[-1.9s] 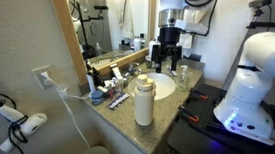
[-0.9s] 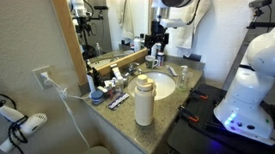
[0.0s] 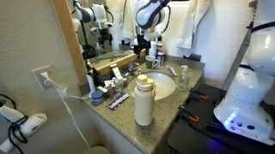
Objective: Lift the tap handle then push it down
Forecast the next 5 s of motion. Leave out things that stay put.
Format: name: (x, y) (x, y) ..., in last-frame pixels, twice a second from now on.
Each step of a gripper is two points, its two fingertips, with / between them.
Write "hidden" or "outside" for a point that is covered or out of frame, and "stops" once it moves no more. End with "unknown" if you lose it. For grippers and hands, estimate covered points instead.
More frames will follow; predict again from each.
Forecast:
gripper: (147, 54)/(139, 58) (143, 56)/(137, 60) (142, 61)/(136, 65) (139, 64)/(136, 66) (138, 65)/(136, 66) (138, 65)/(136, 66) stops

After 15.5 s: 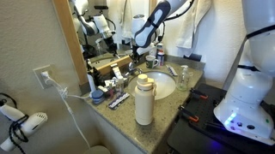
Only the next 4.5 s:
gripper: (138, 61)/(136, 63) (138, 61)/(136, 63) (138, 61)/(136, 63) (138, 62)/(136, 63) (139, 62)/(136, 63) (139, 63)/(136, 64) (139, 65)/(136, 66) (139, 65)/(136, 66) (150, 66)/(145, 70) (157, 55)/(148, 59)

